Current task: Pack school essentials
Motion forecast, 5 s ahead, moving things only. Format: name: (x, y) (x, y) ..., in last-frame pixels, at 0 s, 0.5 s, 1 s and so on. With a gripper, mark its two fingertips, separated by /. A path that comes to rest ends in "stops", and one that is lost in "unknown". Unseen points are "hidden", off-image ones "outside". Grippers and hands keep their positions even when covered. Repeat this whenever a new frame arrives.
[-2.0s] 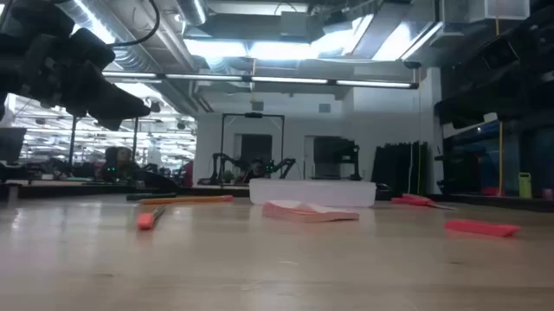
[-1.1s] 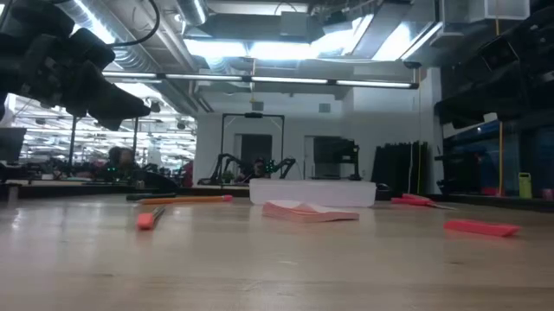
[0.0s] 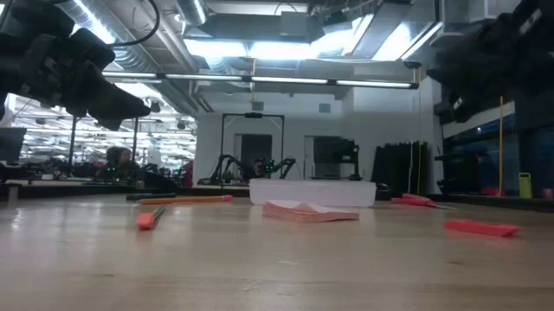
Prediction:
robot's left gripper: (148, 113)/(141, 107) (156, 103)/(153, 95) (159, 93)/(157, 83) (160, 95)/(159, 84) (161, 93)/(159, 83) (161, 93)/(159, 82) (161, 93)/(159, 83) (161, 93)/(159, 83) (161, 94)/(159, 83) (159, 99)/(158, 88) (159, 99)/(158, 88)
robot's right gripper: (434, 55)/(425, 69) (424, 39)/(418, 55) (430, 40)/(436, 48) (447, 133)/(460, 133) (414, 170)/(426, 170) (410, 197)/(422, 196) (411, 196)/(423, 196) (411, 191)/(423, 191) (417, 206)/(429, 205) (420, 206)/(433, 206) (409, 191)/(421, 191)

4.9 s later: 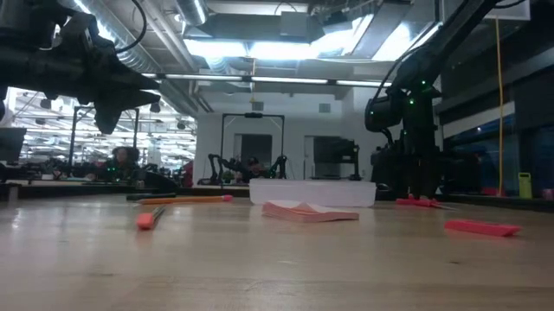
red-handled scissors: (422, 203) (422, 202) (422, 202) (417, 202) (408, 196) (371, 166) (322, 148) (299, 161) (300, 182) (305, 195) (305, 195)
robot's right gripper: (416, 199)/(428, 198) (430, 195)/(442, 194) (428, 212)/(442, 211) (429, 212)/(438, 211) (423, 202)/(428, 201) (383, 173)/(387, 173) (321, 136)/(325, 138) (316, 173)/(317, 174) (317, 182)/(318, 182) (314, 181)/(318, 181) (317, 104)/(325, 115)

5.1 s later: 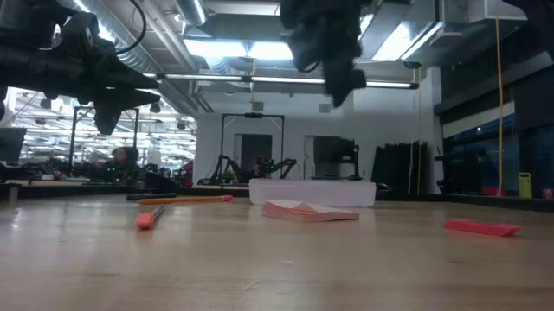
pink eraser: (481, 228) (481, 228) (481, 228) (481, 228) (481, 228) (481, 228) (481, 228) (481, 228) (479, 227) (474, 226) (373, 163)
robot's right gripper: (335, 93)/(341, 105) (417, 67)/(418, 81) (461, 77)/(468, 94) (427, 103)/(445, 127) (454, 154)/(482, 175) (437, 167)/(466, 174) (471, 214)/(495, 216) (485, 247)/(504, 240) (464, 238)/(475, 236) (463, 233)/(469, 231) (368, 162)/(374, 164)

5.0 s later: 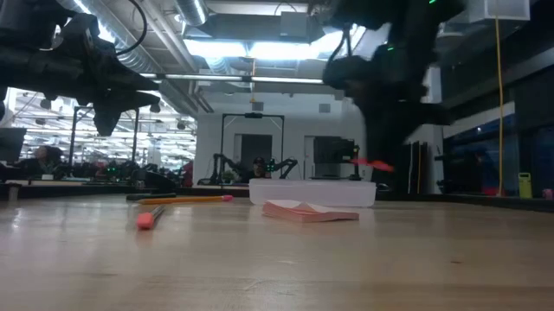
pink eraser: (373, 163) (324, 155) (336, 173) (333, 177) hidden hidden hidden hidden hidden hidden hidden
robot's left gripper: (159, 100)/(158, 90) (159, 100)/(158, 90) (159, 100)/(158, 90) (159, 100)/(158, 89) (159, 100)/(158, 89) (159, 100)/(158, 89) (158, 99)/(156, 88) (158, 86)/(158, 77) (165, 151)/(171, 145) (179, 176)/(185, 174) (209, 185)/(216, 184)
robot's right gripper: (368, 162)/(374, 164) (321, 155)/(327, 158) (334, 169)/(340, 171) (322, 165)/(337, 170) (284, 130)/(293, 144) (296, 125)/(299, 139) (296, 130)/(300, 142) (293, 129)/(299, 143) (298, 113)/(306, 135) (310, 46)/(315, 66) (337, 8)/(342, 27)

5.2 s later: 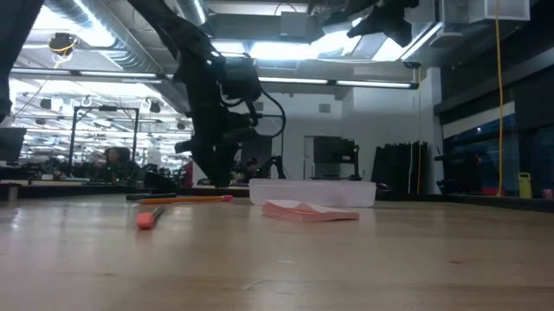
orange pencil: (185, 200) (185, 200) (185, 200) (174, 195) (217, 153) (268, 141) (299, 163) (303, 162) (312, 165) (324, 169) hidden
robot's left gripper: (219, 188)/(226, 188) (217, 192)/(224, 192) (214, 203)/(221, 204) (217, 203)/(217, 203) (244, 152)/(244, 152) (315, 123)/(315, 123) (327, 152)/(327, 152) (334, 150)/(334, 150) (332, 152)/(335, 151) (323, 131)/(327, 129) (246, 124)/(248, 121)
robot's right gripper: (343, 20)/(348, 37) (346, 24)/(350, 40) (346, 23)/(350, 40) (346, 23)/(350, 40) (345, 25)/(350, 42) (345, 24)/(350, 41) (353, 7)/(359, 25) stops

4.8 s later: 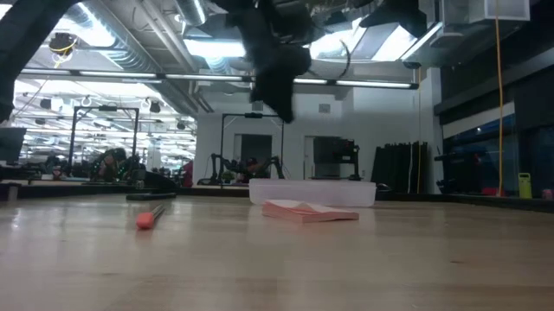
robot's left gripper: (288, 123)/(292, 120) (189, 109)/(188, 106) (56, 75)/(59, 73) outside outside outside outside outside outside outside (154, 136)/(154, 136)
robot's right gripper: (355, 9)/(360, 27) (358, 4)/(362, 23) (370, 5)/(371, 26) (374, 9)/(374, 28) (374, 9)/(374, 28) (375, 8)/(374, 28) (379, 5)/(377, 26) stops

